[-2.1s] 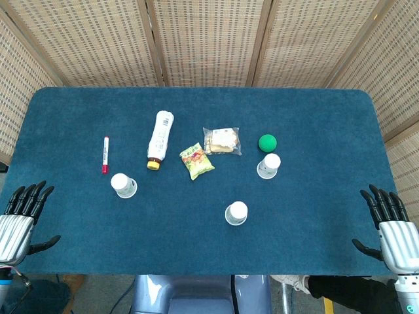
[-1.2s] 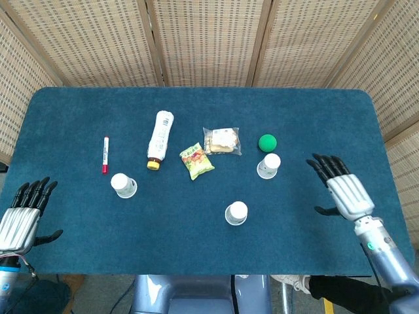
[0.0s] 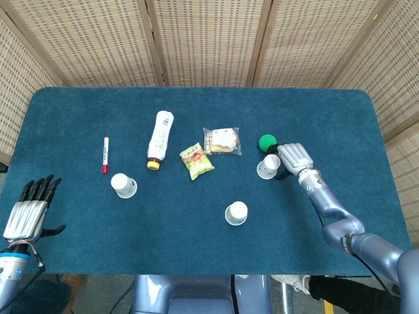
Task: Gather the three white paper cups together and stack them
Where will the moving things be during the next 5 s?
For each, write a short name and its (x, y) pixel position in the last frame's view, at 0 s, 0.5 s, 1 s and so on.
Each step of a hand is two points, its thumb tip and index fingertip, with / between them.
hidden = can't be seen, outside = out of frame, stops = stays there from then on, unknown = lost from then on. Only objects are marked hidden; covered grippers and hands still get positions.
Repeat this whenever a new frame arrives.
white paper cup: (268, 166) (263, 179) (260, 204) (261, 213) stops
white paper cup: (124, 186) (124, 186) (124, 186) (124, 186) (124, 186) (124, 186) (124, 186) (124, 186) (130, 182) (173, 185) (205, 200)
left robot hand: (65, 226)/(62, 179) (66, 228)/(62, 180) (66, 231)/(63, 182) (64, 232)/(60, 183) (64, 232)/(60, 183) (85, 215)/(90, 167) (125, 201)/(146, 162) (122, 198)/(133, 173) (128, 193)/(135, 172) (169, 195)/(179, 175) (190, 203)/(205, 181)
right robot hand: (275, 177)/(268, 152) (267, 187)/(261, 166) (267, 213)/(256, 191) (271, 222)/(256, 195) (279, 222)/(255, 181) (331, 209)/(327, 161) (338, 226)/(341, 180) (338, 226)/(341, 180) (339, 225)/(344, 179) (344, 222)/(350, 176) (347, 220)/(353, 173)

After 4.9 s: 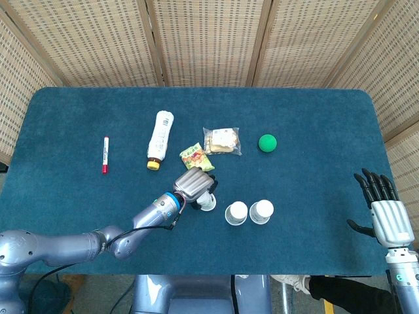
white paper cup: (205, 200) (205, 200) (205, 201) (205, 201) (205, 201) (204, 200) (201, 194) (229, 192) (255, 204) (255, 209) (256, 209)
left robot hand: (198, 208)/(213, 190) (159, 182)/(169, 143) (97, 186)/(93, 138) (60, 195)/(46, 148) (62, 198)/(50, 150) (66, 200)/(56, 151) (67, 201)/(58, 152) (68, 203)/(59, 154) (69, 208)/(61, 158) stops
right robot hand: (348, 220)/(354, 174) (346, 218)/(350, 171) (317, 206)/(307, 160) (259, 197)/(235, 156) (212, 207)/(183, 171) (216, 211)/(192, 181) (209, 204)/(195, 180) (235, 203)/(225, 180) (260, 216)/(251, 193) (259, 219)/(250, 196) (259, 221)/(239, 181)

